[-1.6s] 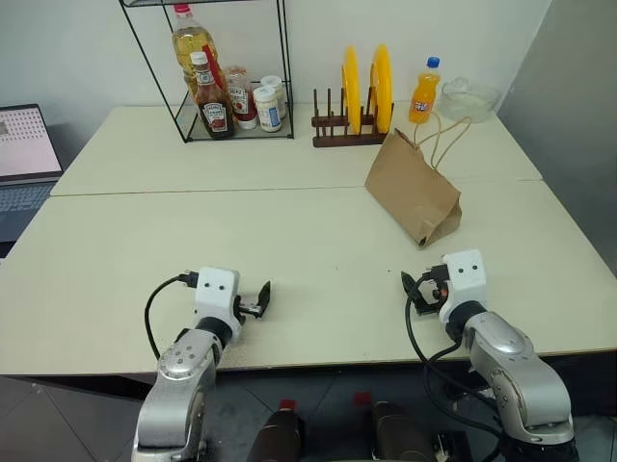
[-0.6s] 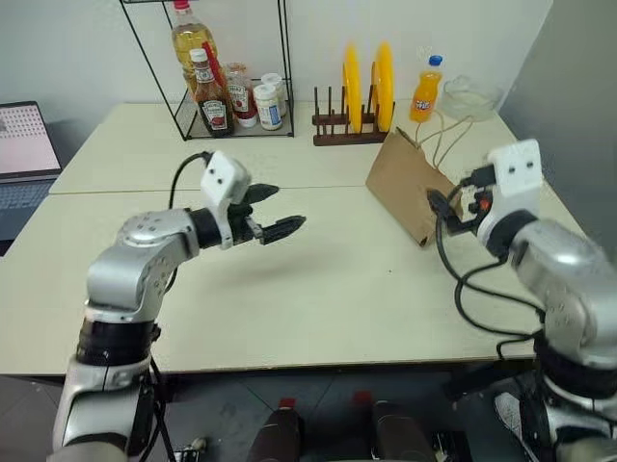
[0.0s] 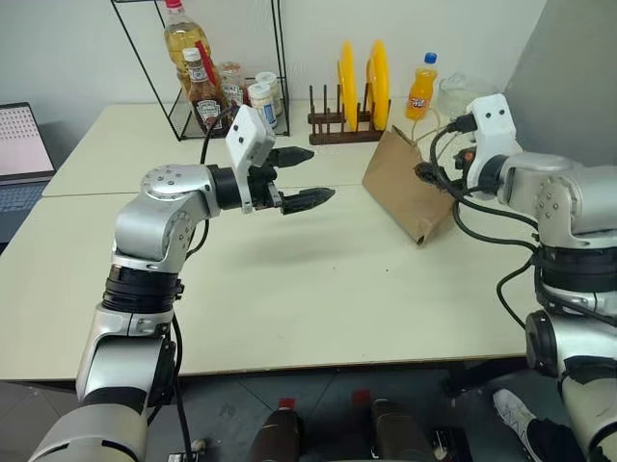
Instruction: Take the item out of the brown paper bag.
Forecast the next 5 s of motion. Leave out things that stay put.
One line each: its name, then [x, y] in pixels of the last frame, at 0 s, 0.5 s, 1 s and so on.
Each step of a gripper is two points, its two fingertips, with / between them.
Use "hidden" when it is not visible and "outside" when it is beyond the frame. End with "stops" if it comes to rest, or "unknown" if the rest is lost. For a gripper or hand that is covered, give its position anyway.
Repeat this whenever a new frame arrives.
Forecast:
brown paper bag: [413, 185] [413, 185] [413, 185] [413, 185] [413, 185] [413, 184] [413, 182] [414, 177] [411, 167] [365, 157] [324, 168]
left gripper: [315, 153]/[335, 191] [313, 156]/[335, 191] [310, 159]/[335, 192] [314, 157]/[337, 190] [317, 155]/[339, 189] [315, 155]/[339, 189] [310, 156]/[335, 191] [306, 157]/[330, 192] [297, 158]/[322, 192] [267, 173]/[297, 202] [234, 183]/[271, 206]
right gripper: [415, 168]/[450, 144] [424, 151]/[448, 131] [434, 137]/[444, 124] [429, 140]/[438, 130] [425, 143]/[432, 136] [425, 143]/[430, 137] [424, 133]/[429, 128] [421, 125]/[426, 120] [405, 101]/[410, 97] [363, 73]/[368, 69] [303, 81]/[307, 77]

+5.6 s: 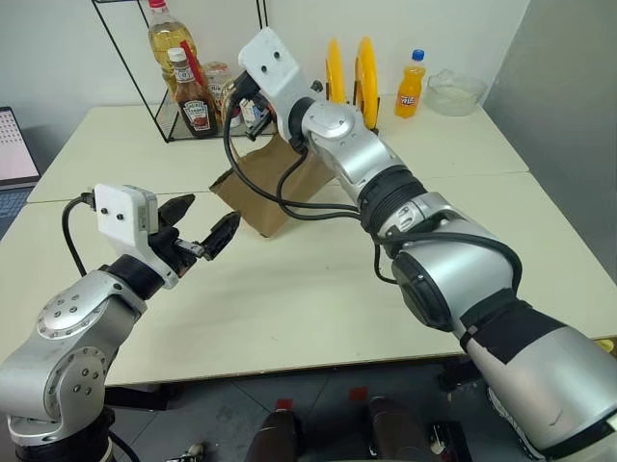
brown paper bag: [275, 181] [278, 190] [285, 196] [290, 202] [295, 202] [301, 204] [307, 207] [307, 215] [298, 242] [295, 267] [297, 269]
left gripper: [195, 194]/[240, 211] [198, 193]/[242, 210] [202, 192]/[245, 209] [203, 189]/[246, 205] [202, 186]/[245, 203] [206, 183]/[248, 203] [222, 147]/[257, 166] [253, 137]/[274, 160] [281, 204]/[279, 241] [284, 252]/[264, 297] [297, 270]/[279, 303]
right gripper: [229, 90]/[234, 87] [242, 110]/[247, 106] [259, 124]/[264, 120] [270, 137]/[279, 127] [279, 148]/[296, 128] [295, 172]/[322, 143] [332, 210]/[367, 181] [370, 234]/[410, 212] [384, 235]/[427, 217] [379, 240]/[416, 219] [377, 259]/[408, 230]

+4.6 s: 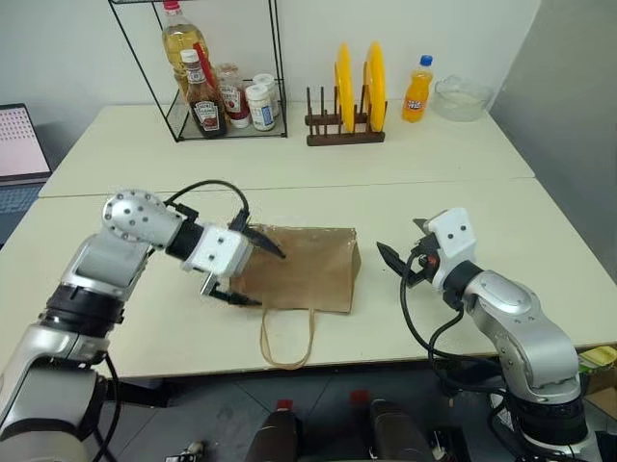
brown paper bag: [296, 269] [297, 268] [297, 267] [296, 258] [294, 257] [297, 250] [330, 218] [329, 219] [335, 227] [346, 226] [328, 232]
left gripper: [286, 258]/[262, 304] [299, 273]/[284, 302] [310, 276]/[307, 281] [312, 254]/[312, 259] [312, 251]/[312, 256] [309, 243]/[309, 246] [319, 163]/[319, 167] [319, 167]/[319, 171] [372, 179]/[372, 184] [370, 167]/[370, 170] [352, 216]/[350, 220]
right gripper: [376, 242]/[413, 219] [377, 263]/[406, 232] [369, 299]/[386, 255] [348, 308]/[354, 344] [289, 302]/[299, 324] [290, 309]/[291, 313] [319, 295]/[320, 298] [326, 292]/[327, 295] [324, 298]/[325, 302] stops

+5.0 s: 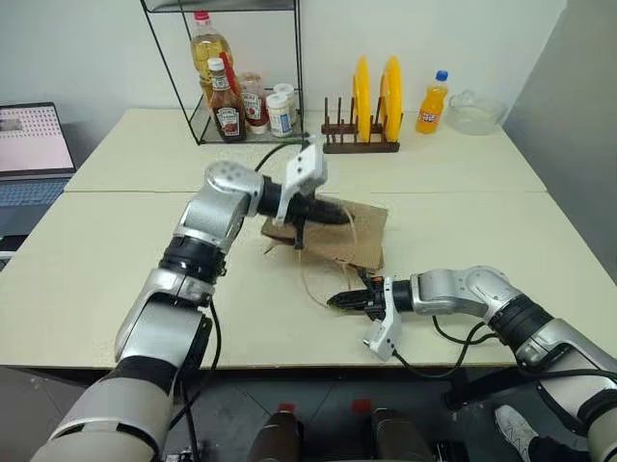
brown paper bag: [328, 232] [352, 224] [361, 219] [361, 217] [358, 217] [355, 218] [353, 221] [346, 233] [333, 239] [325, 238] [324, 235]
left gripper: [352, 216]/[350, 220] [373, 175]/[372, 179] [378, 155]/[378, 159] [378, 145]/[378, 149] [378, 144]/[378, 148] [378, 144]/[378, 147] [370, 151]/[370, 154] [358, 183]/[357, 187] [369, 217]/[366, 222] [376, 219]/[370, 235] [381, 217]/[373, 237]
right gripper: [326, 301]/[327, 305] [327, 302]/[328, 306] [330, 299]/[331, 303] [331, 294]/[332, 297] [330, 291]/[331, 295] [330, 289]/[331, 293] [339, 294]/[340, 298] [349, 307]/[350, 310] [342, 312]/[343, 316] [338, 313]/[339, 317] [337, 312]/[338, 316]

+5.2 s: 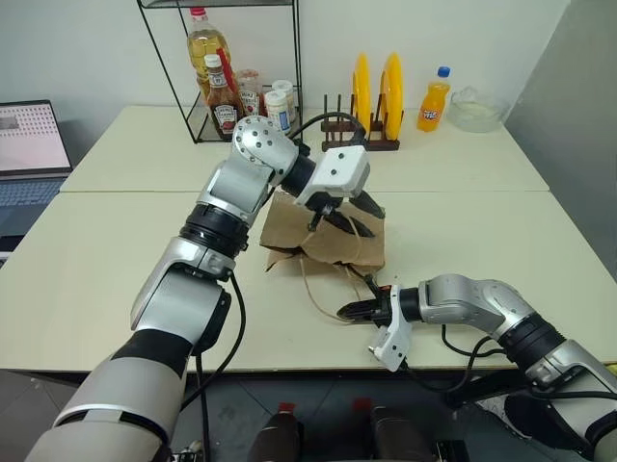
brown paper bag: [325, 233] [332, 231] [338, 229] [340, 227] [341, 226] [342, 226] [333, 226] [333, 225] [338, 221] [334, 221] [334, 218]
left gripper: [385, 218]/[375, 237] [383, 181]/[378, 192] [382, 151]/[381, 156] [382, 143]/[381, 148] [380, 142]/[379, 146] [380, 140]/[379, 145] [385, 120]/[384, 125] stops
right gripper: [336, 312]/[337, 316] [335, 313]/[336, 317] [335, 314]/[335, 318] [335, 312]/[336, 316] [335, 312]/[336, 316] [335, 312]/[336, 316] [335, 313]/[336, 317] [331, 309]/[335, 317] [353, 299]/[367, 338] [370, 276]/[384, 234] [304, 205]/[313, 198]

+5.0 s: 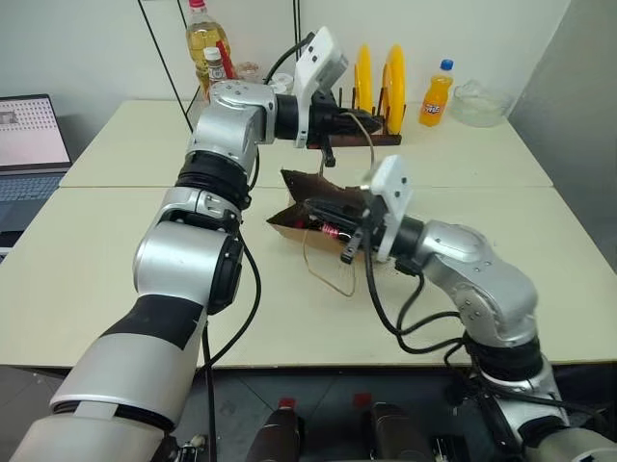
brown paper bag: [334, 218] [333, 216] [331, 226] [334, 226] [336, 227] [338, 231] [338, 230] [338, 224] [338, 219] [339, 216] [341, 212]
cola bottle with red label: [335, 231] [333, 229] [326, 236] [329, 236] [334, 238] [342, 230] [361, 218] [411, 227] [460, 236] [468, 240] [465, 244]
left gripper: [382, 121]/[381, 126] [382, 118]/[381, 123] [383, 126]/[382, 131] [383, 125]/[382, 130] [384, 125]/[383, 130] [380, 129]/[379, 134] [371, 138]/[370, 143] [371, 140]/[370, 144] [370, 141]/[369, 146] [330, 173]/[340, 180] [266, 222]/[295, 232]
right gripper: [304, 205]/[313, 198] [321, 214]/[330, 201] [323, 238]/[339, 214] [327, 244]/[339, 218] [332, 251]/[340, 223] [347, 248]/[354, 216] [373, 243]/[384, 204] [416, 250]/[432, 217] [460, 257]/[480, 229] [454, 261]/[489, 235] [438, 262]/[482, 244]

